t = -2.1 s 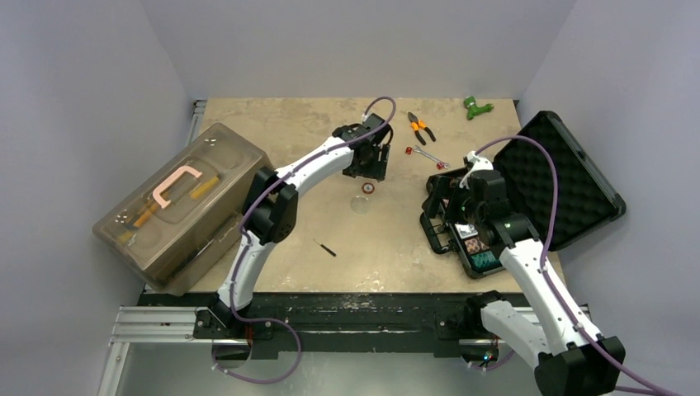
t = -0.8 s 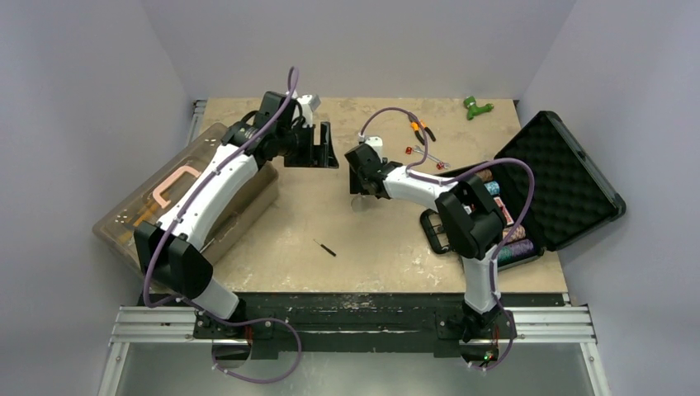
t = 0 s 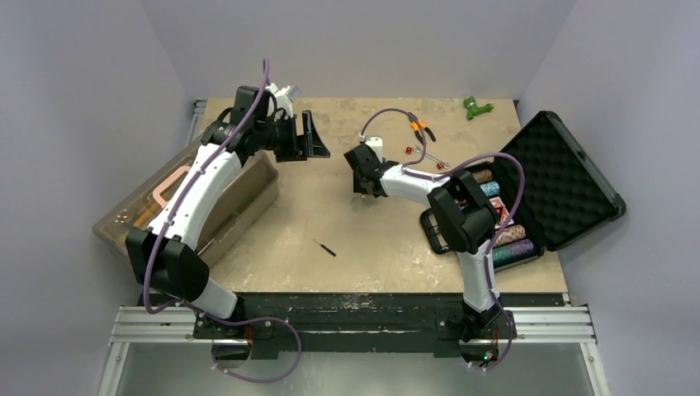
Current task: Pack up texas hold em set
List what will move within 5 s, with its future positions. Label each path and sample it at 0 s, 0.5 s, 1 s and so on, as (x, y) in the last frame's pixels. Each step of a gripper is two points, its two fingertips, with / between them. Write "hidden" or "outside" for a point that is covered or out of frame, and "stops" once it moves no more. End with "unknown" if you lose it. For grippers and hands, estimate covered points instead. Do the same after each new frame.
brown and white poker chip: hidden hidden hidden (357, 190) (358, 191) (358, 191) (358, 191) (358, 191) (366, 190) (378, 189) (380, 189)
robot's left gripper: (310, 157)/(329, 154) (311, 157)/(330, 153) (312, 157)/(331, 154) (313, 160)/(332, 157) (313, 161)/(332, 157) (313, 161)/(332, 157) (314, 160)/(332, 157) (314, 161)/(333, 157) (316, 161)/(334, 158) (320, 163)/(337, 158) (326, 168)/(342, 162)
robot's right gripper: (362, 186)/(372, 186) (361, 186)/(370, 186) (364, 184)/(372, 184) (368, 185)/(374, 185) (354, 187)/(375, 184) (348, 190)/(365, 186) (349, 191)/(362, 187) (352, 191)/(360, 189) (362, 185)/(370, 184) (373, 188)/(381, 187) (375, 188)/(383, 186)

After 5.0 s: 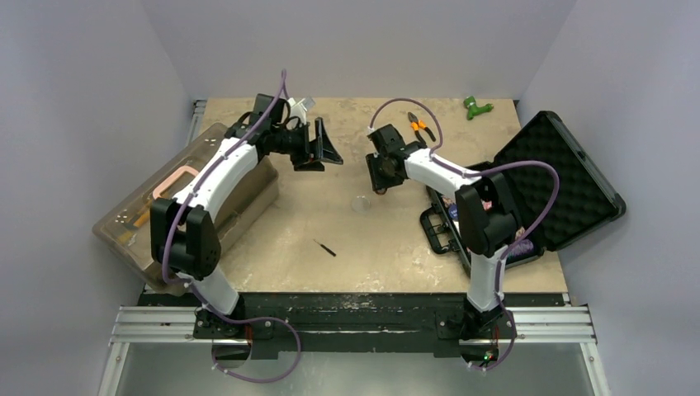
robot's left gripper: (327, 168)/(342, 162) (340, 174)/(351, 164) (352, 172)/(359, 162) (364, 180)/(371, 170) (371, 183)/(377, 174) (376, 182)/(379, 177) (377, 182)/(379, 179) (378, 182)/(379, 180) (378, 182)/(378, 182) (380, 181)/(380, 181) (395, 187)/(395, 187)
robot's right gripper: (376, 188)/(383, 186) (380, 197)/(388, 195) (378, 192)/(386, 190) (373, 180)/(381, 178) (372, 180)/(379, 178) (372, 181)/(380, 180) (372, 183)/(380, 182) (372, 183)/(380, 181) (366, 182)/(385, 177) (396, 192)/(410, 196) (394, 188)/(395, 190)

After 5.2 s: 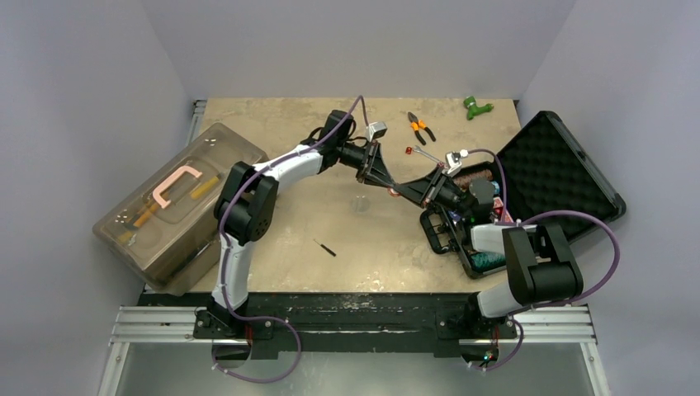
brown and white poker chip: (394, 190) (410, 179) (439, 172) hidden hidden hidden hidden hidden hidden hidden (452, 199)
robot's left gripper: (395, 186)/(395, 186) (396, 186)/(396, 186) (372, 177)/(385, 172) (365, 174)/(379, 171) stops
robot's right gripper: (396, 190)/(396, 191) (398, 193)/(398, 193) (440, 167)/(440, 167) (463, 183)/(463, 183) (457, 195)/(457, 195) (455, 193)/(455, 193) (452, 195)/(456, 194) (456, 196)/(456, 196) (457, 196)/(457, 196) (456, 199)/(456, 199) (419, 182)/(450, 184)

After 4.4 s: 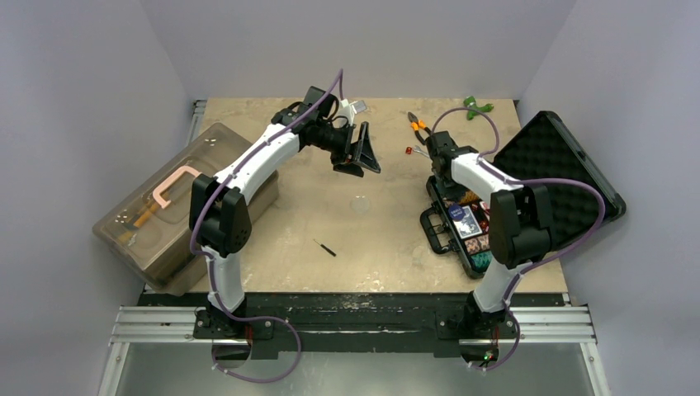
clear round dealer button: (360, 203) (360, 203) (360, 203) (360, 203) (360, 203) (359, 203) (364, 197) (372, 199) (376, 207) (378, 214) (380, 212)
robot's left gripper: (365, 174)/(379, 170) (363, 173)/(377, 169) (355, 198)/(379, 203) (354, 198)/(376, 205) (351, 202)/(371, 209) (354, 203)/(367, 207) (360, 185)/(374, 190) (371, 198)/(384, 204) (374, 203)/(387, 210) (375, 211)/(387, 218) (377, 208)/(389, 215)
robot's right gripper: (456, 199)/(456, 199) (422, 180)/(453, 182) (426, 180)/(458, 185) (427, 195)/(458, 199) (426, 196)/(457, 200) (424, 197)/(453, 203) (401, 195)/(413, 209) (394, 182)/(400, 194) (380, 195)/(383, 199) (381, 203)/(386, 209) (385, 204)/(390, 211)

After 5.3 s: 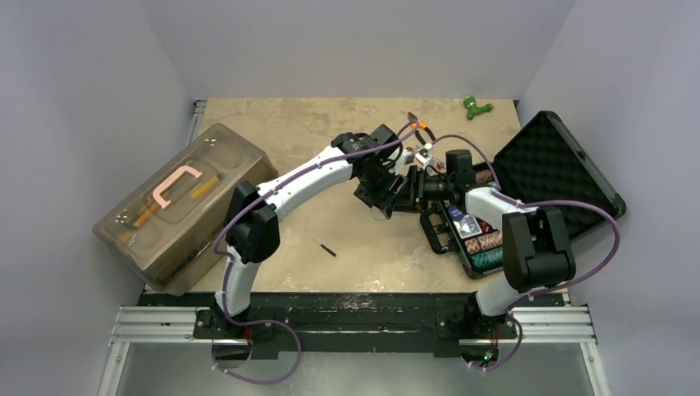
clear round dealer button: (381, 212) (377, 217) hidden hidden (471, 220) (467, 223) (465, 223) (465, 223) (465, 223) (465, 223) hidden
robot's left gripper: (377, 209)/(389, 216) (374, 212)/(386, 220) (364, 181)/(387, 192) (368, 183)/(390, 193) (370, 186)/(392, 195) (371, 188)/(393, 197) (372, 189)/(393, 197) (363, 184)/(385, 194) (349, 172)/(371, 176) (356, 179)/(377, 181) (358, 179)/(379, 181)
robot's right gripper: (384, 205)/(387, 209) (380, 214)/(380, 214) (450, 205)/(450, 205) (477, 221)/(477, 221) (471, 218)/(472, 218) (467, 221)/(470, 224) (464, 216)/(478, 232) (423, 174)/(451, 182) (406, 150)/(424, 155) (402, 146)/(415, 150) (404, 147)/(410, 149)

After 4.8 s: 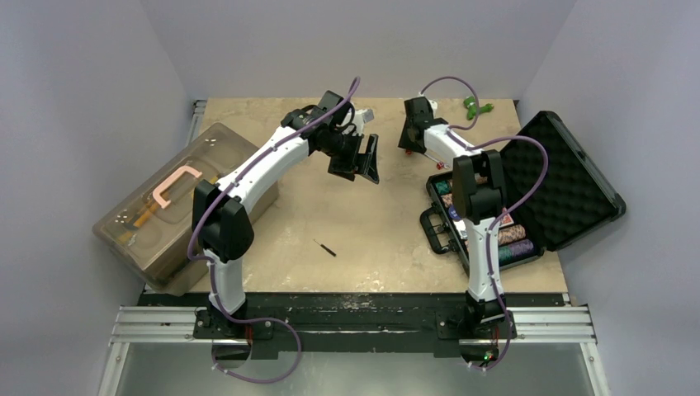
red die: (408, 151) (407, 151) (406, 149) (411, 152) hidden hidden hidden hidden (485, 228) stops
robot's right gripper: (404, 146)/(411, 148) (404, 147)/(407, 147) (404, 144)/(407, 145) (408, 151)/(411, 152) (467, 172)/(470, 174) (482, 211)/(484, 214) (481, 214)/(482, 217) (482, 215)/(483, 218) (482, 215)/(483, 218) (486, 210)/(491, 223) (455, 153)/(483, 163)

